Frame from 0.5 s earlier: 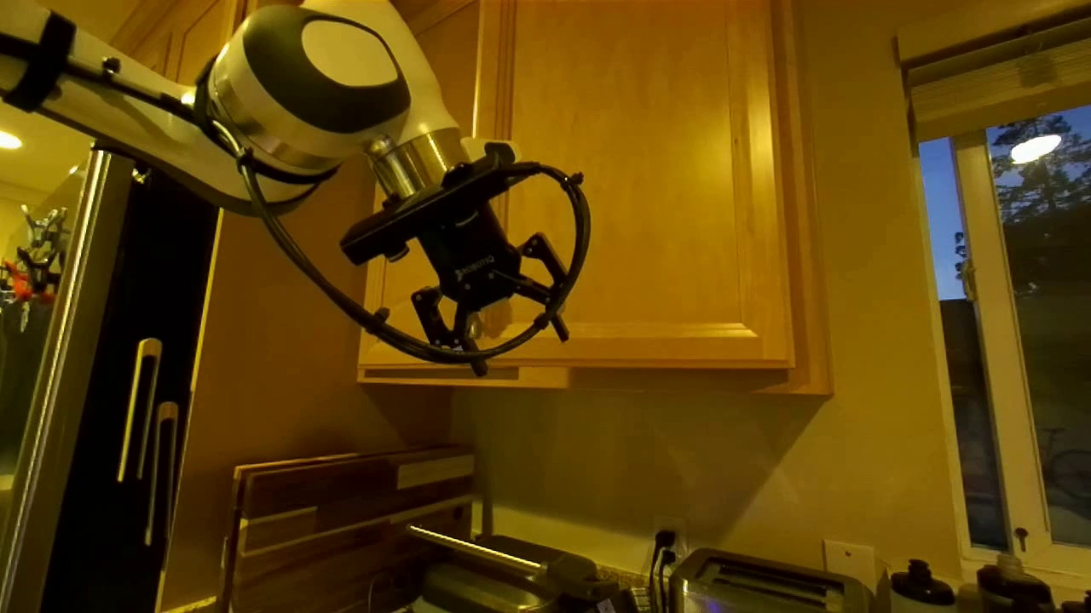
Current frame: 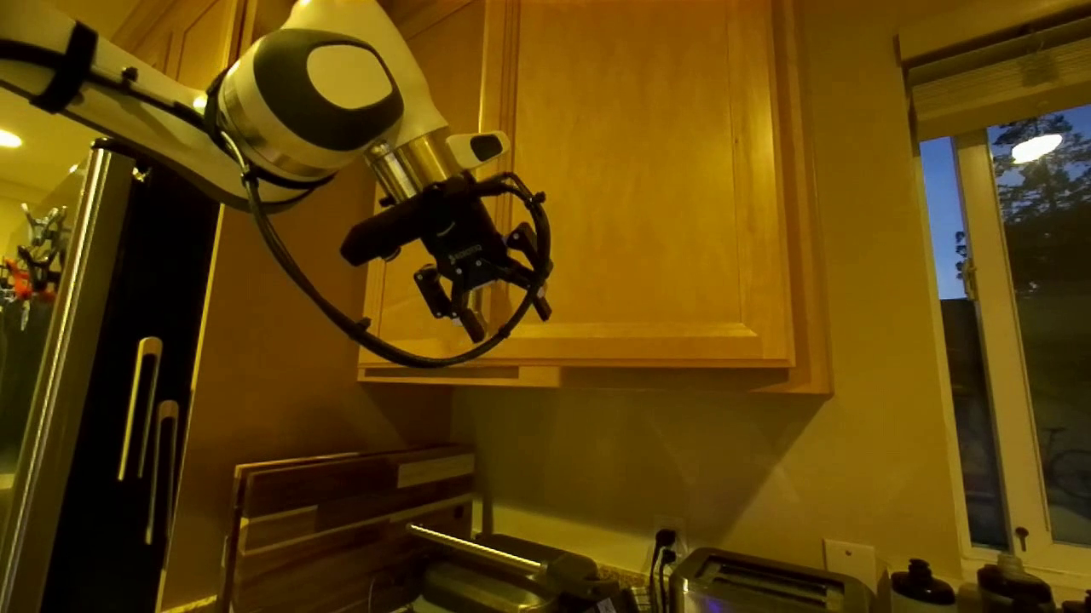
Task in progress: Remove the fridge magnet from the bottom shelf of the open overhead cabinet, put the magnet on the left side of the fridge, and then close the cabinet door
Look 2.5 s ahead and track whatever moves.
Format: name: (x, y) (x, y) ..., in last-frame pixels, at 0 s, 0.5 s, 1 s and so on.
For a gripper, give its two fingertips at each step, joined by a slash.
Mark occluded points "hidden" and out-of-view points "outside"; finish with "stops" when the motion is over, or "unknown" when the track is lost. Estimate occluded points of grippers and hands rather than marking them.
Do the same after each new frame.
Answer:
gripper: (545, 319)/(483, 340) (574, 302)/(547, 311) (575, 308)/(573, 309) (575, 297)/(572, 298) (531, 340)/(506, 344) (486, 413)/(425, 416)

